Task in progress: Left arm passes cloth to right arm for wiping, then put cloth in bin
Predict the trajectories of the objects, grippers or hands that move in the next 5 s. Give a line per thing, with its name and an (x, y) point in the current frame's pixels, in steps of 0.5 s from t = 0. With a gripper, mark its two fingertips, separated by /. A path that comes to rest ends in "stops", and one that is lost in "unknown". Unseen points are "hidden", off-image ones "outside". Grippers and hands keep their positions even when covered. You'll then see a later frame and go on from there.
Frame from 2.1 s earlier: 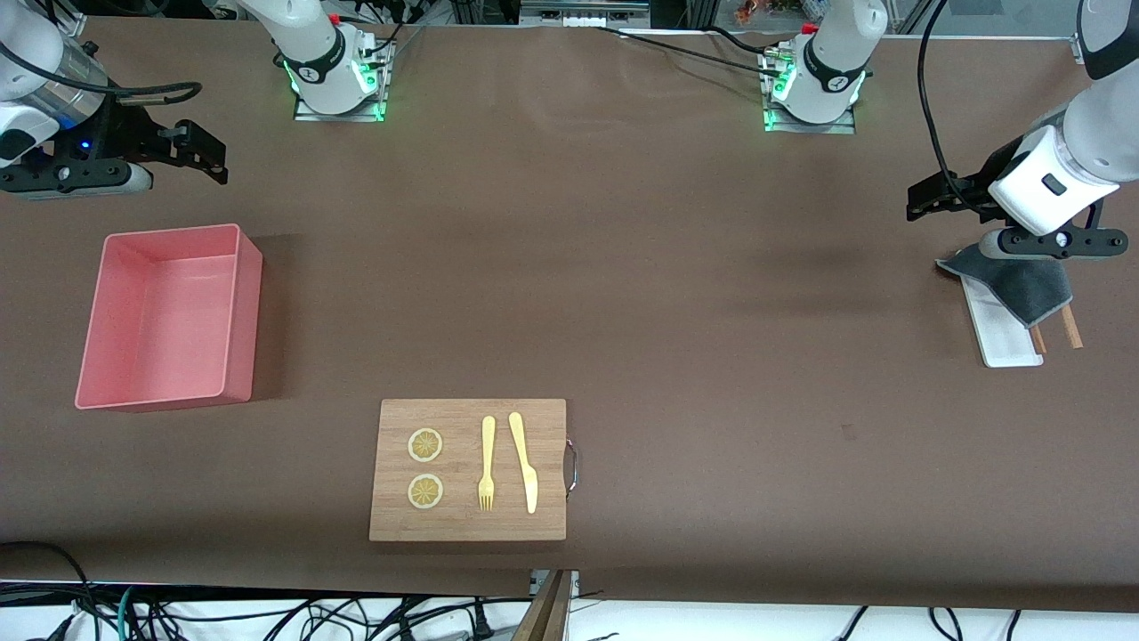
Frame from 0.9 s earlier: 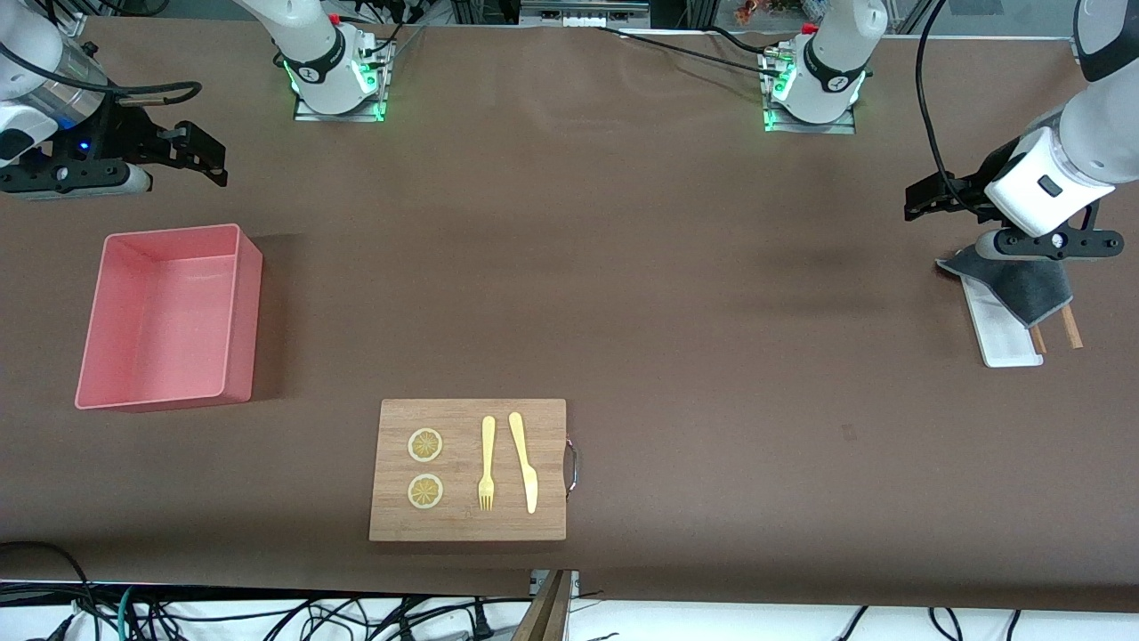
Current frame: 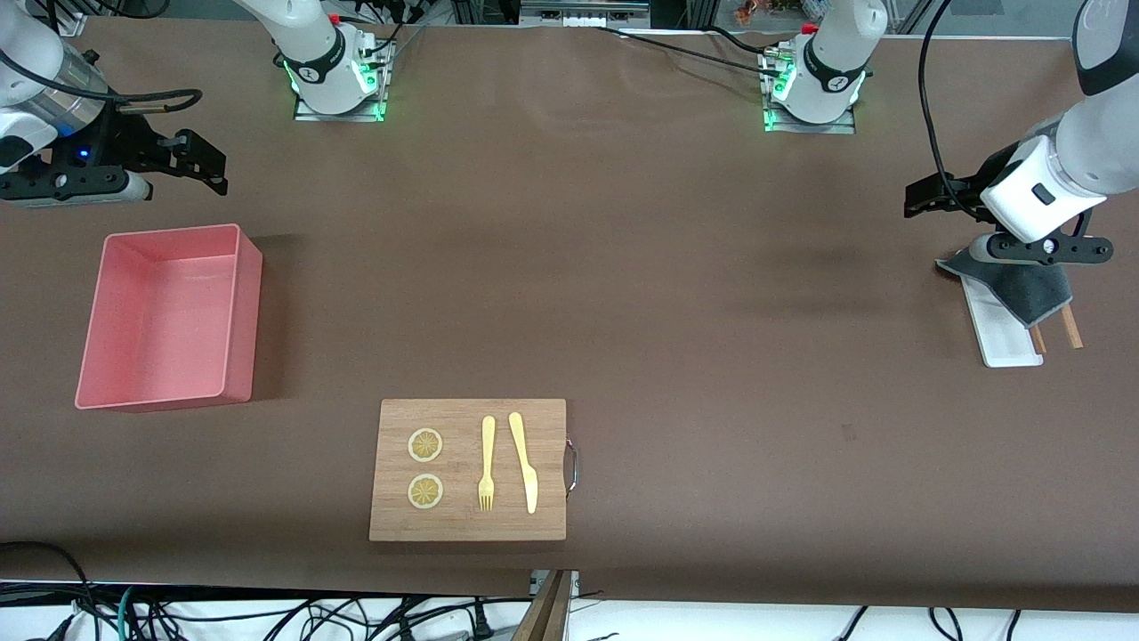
grey and pink cloth: (1014, 276) (1014, 276) (1014, 276) (1014, 276) (1014, 276) (1014, 276) (1014, 276) (1014, 276) (1014, 276) (1044, 274) (1072, 275)
robot's left gripper: (908, 209)/(975, 213) (967, 211)/(1030, 226) (1083, 210)/outside outside (1117, 205)/outside (1068, 229)/(1092, 271) (1030, 249)/(1053, 287) (1014, 263)/(1031, 293) (1041, 283)/(1042, 285) (1113, 265)/(1114, 266) outside
robot's right gripper: (152, 194)/(221, 190) (155, 197)/(223, 193) (166, 214)/(232, 210) (166, 184)/(233, 178) (185, 185)/(245, 157) (222, 218)/(259, 158) (228, 244)/(247, 179) (247, 260)/(257, 195) (309, 272)/(306, 209) (353, 285)/(346, 227) (410, 298)/(402, 240)

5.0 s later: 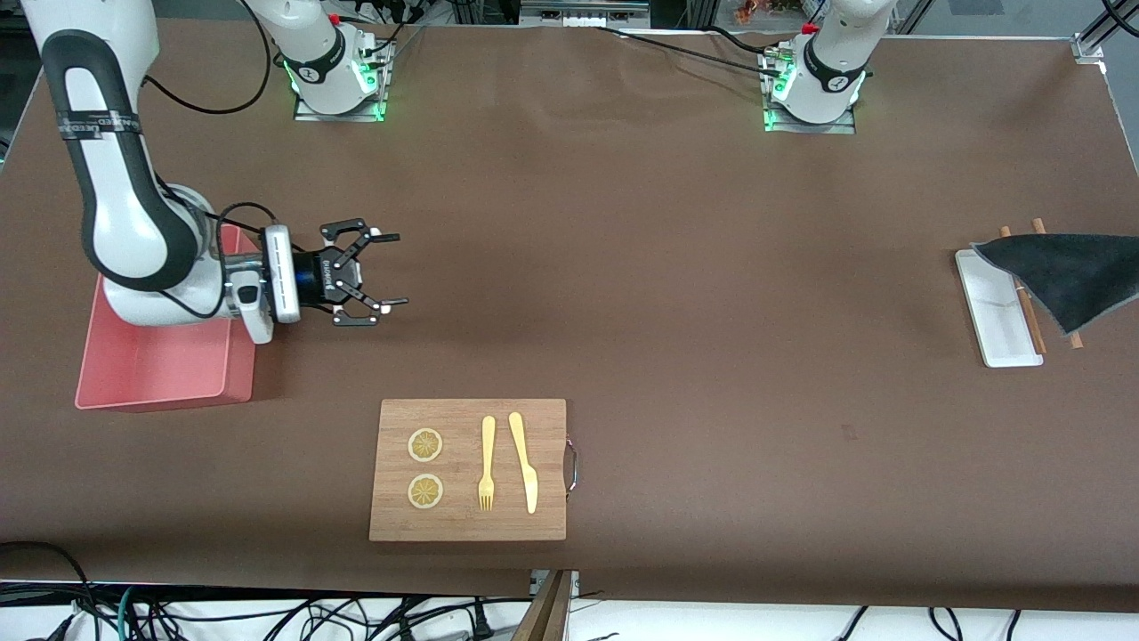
grey and pink cloth: (1073, 274) (1051, 297) (941, 310) (828, 323) (722, 319) (634, 269) (616, 273) (621, 262) (619, 267) (633, 255) (611, 256)
robot's left gripper: outside (1103, 272)/(1104, 273) (1007, 297)/(1007, 297) (879, 296)/(880, 296) (727, 248)/(729, 248) (656, 198)/(657, 199) (622, 182)/(624, 182) (616, 182)/(618, 182) (614, 180)/(616, 180) (597, 149)/(599, 149) (596, 150)/(598, 150)
robot's right gripper: (407, 298)/(399, 239) (468, 306)/(463, 245) (543, 308)/(545, 248) (607, 288)/(613, 228) (598, 298)/(604, 242) (569, 319)/(574, 264) (593, 300)/(595, 245) (615, 294)/(616, 237) (617, 300)/(618, 242) (642, 287)/(643, 246) (639, 281)/(639, 279)

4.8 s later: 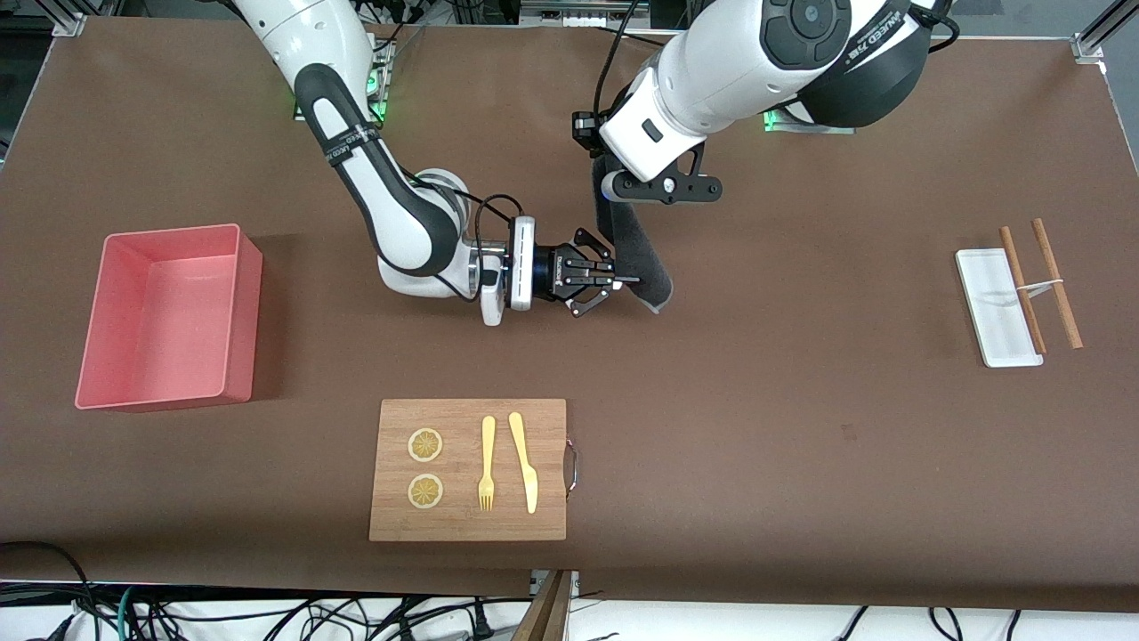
grey and pink cloth: (632, 246) (572, 274) (512, 302) (443, 308) (354, 270) (330, 286) (367, 328) (391, 332) (488, 307) (516, 309) (456, 321)
robot's left gripper: (594, 148)/(596, 148) (596, 153)/(624, 155) (689, 199)/(752, 195) (809, 255)/(877, 259) (880, 245)/(950, 255) (912, 209)/(982, 223) (933, 216)/(1005, 229) stops
robot's right gripper: (643, 279)/(644, 270) (633, 288)/(634, 286) (566, 317)/(566, 315) (426, 294)/(426, 292) (322, 259)/(323, 258) (285, 259)/(286, 259) (328, 299)/(330, 299) (415, 303)/(416, 303) (538, 281)/(539, 281) (527, 288)/(528, 288) (411, 307)/(412, 308)

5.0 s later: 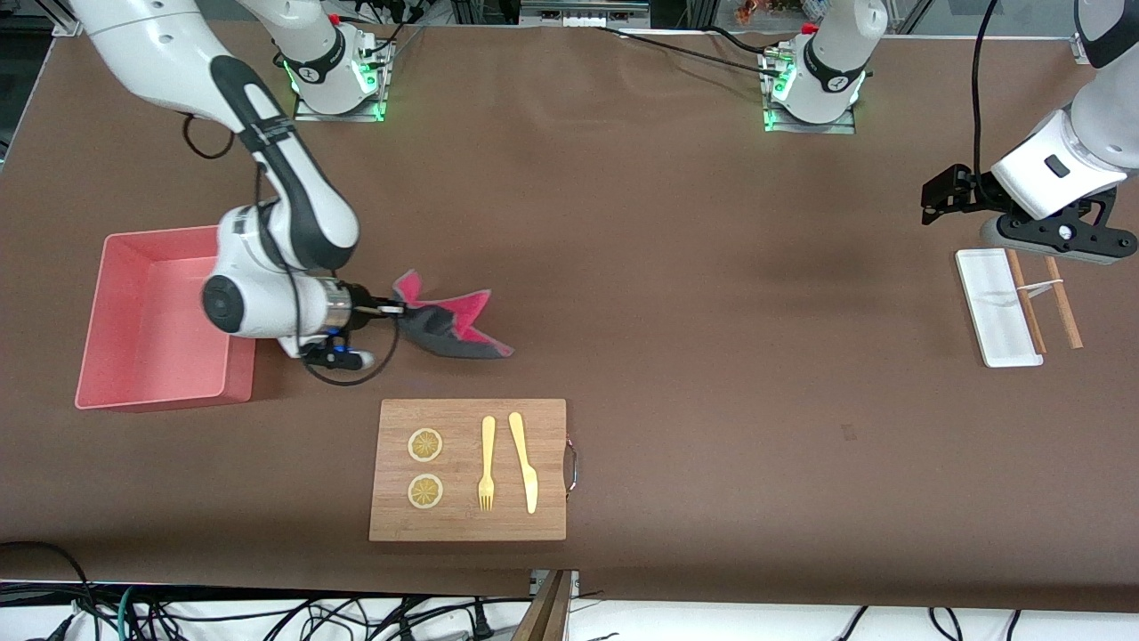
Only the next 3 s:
grey and pink cloth: (448, 322) (347, 341) (234, 314) (174, 282) (213, 310) stops
robot's right gripper: (400, 309)/(401, 309) (292, 318)/(293, 318) (202, 270)/(203, 270) (112, 237)/(113, 236) (121, 258)/(147, 254) (116, 237)/(181, 232) (135, 211)/(205, 208)

